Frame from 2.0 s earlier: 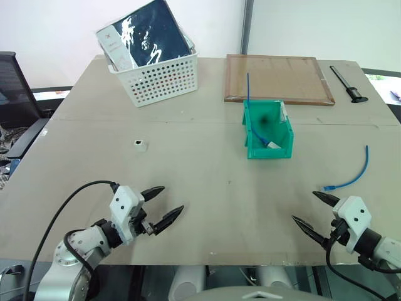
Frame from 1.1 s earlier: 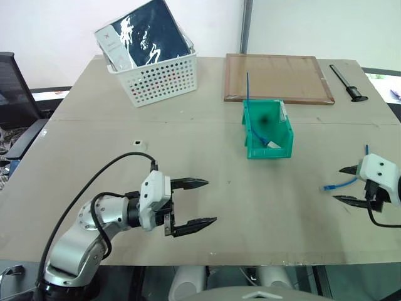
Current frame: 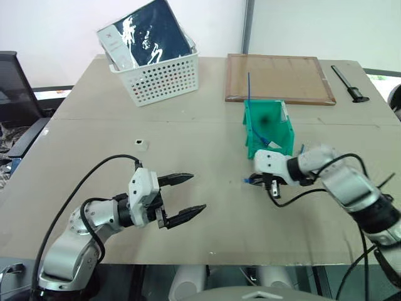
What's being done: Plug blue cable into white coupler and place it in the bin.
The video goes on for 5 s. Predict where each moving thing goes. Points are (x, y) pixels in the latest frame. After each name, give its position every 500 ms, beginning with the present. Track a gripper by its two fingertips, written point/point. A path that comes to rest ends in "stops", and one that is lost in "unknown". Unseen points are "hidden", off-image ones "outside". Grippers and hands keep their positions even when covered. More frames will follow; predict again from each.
blue network cable: (279, 172) (271, 168) (271, 168) (274, 170) (280, 172) (296, 129) (296, 123) (295, 125) (295, 125) (294, 126) (292, 128)
left gripper: (194, 175)/(206, 205) (200, 162)/(214, 188) (225, 161)/(233, 186) (238, 166)/(242, 183) (247, 172)/(249, 177) (253, 142)/(251, 150) (249, 138)/(249, 147) (225, 133)/(232, 147) (193, 127)/(209, 147) (156, 128)/(174, 146) (132, 132)/(148, 149)
right gripper: (249, 177)/(249, 182) (244, 161)/(242, 191) (306, 178)/(291, 205) (312, 185)/(292, 208) (296, 186)/(274, 204) (261, 146)/(251, 148) (250, 139)/(246, 140) (253, 140)/(249, 141) (254, 141)/(250, 143) (252, 143)/(249, 145) (251, 146)/(248, 148)

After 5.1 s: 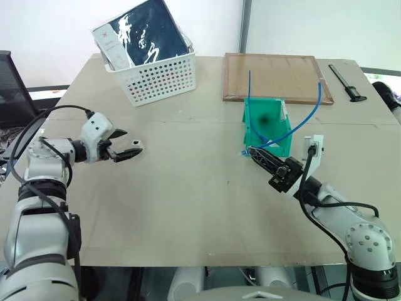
blue network cable: (292, 129) (294, 129) (296, 128) (297, 128) (300, 129) (297, 123) (273, 120) (260, 121) (258, 122) (256, 122) (242, 122)
white coupler: (138, 145) (140, 144) (142, 142) (144, 142) (158, 145) (214, 159) (239, 168) stops
left gripper: (128, 132)/(143, 149) (132, 138)/(145, 152) (134, 138)/(146, 150) (139, 136)/(149, 146) (159, 141)/(165, 148) (215, 155)/(220, 163) (239, 165)/(245, 174) stops
right gripper: (251, 147)/(247, 149) (253, 147)/(249, 148) (254, 147)/(250, 148) (255, 147)/(251, 149) (257, 148)/(253, 150) (257, 151)/(253, 153) (248, 155)/(245, 159) (247, 157)/(243, 161) (244, 158)/(240, 163) stops

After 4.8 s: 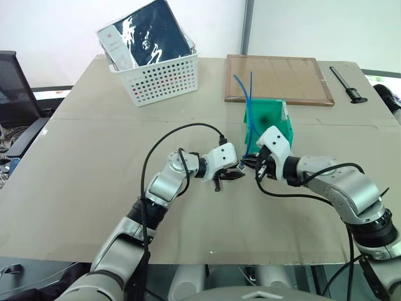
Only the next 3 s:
blue network cable: (247, 122) (234, 123) (227, 118) (242, 89) (253, 89) (252, 100) (252, 107)
white coupler: (241, 167) (241, 168) (239, 164) (260, 136) (275, 125) (275, 131) (275, 134)
left gripper: (241, 165)/(246, 174) (241, 165)/(246, 175) (239, 160)/(244, 170) (262, 132)/(266, 139) (261, 124)/(267, 131) (215, 144)/(228, 156) (179, 165)/(195, 182)
right gripper: (244, 156)/(241, 161) (242, 160)/(239, 166) (262, 148)/(249, 164) (299, 157)/(278, 172) (323, 164)/(300, 177) (328, 161)/(307, 175) (335, 163)/(316, 179)

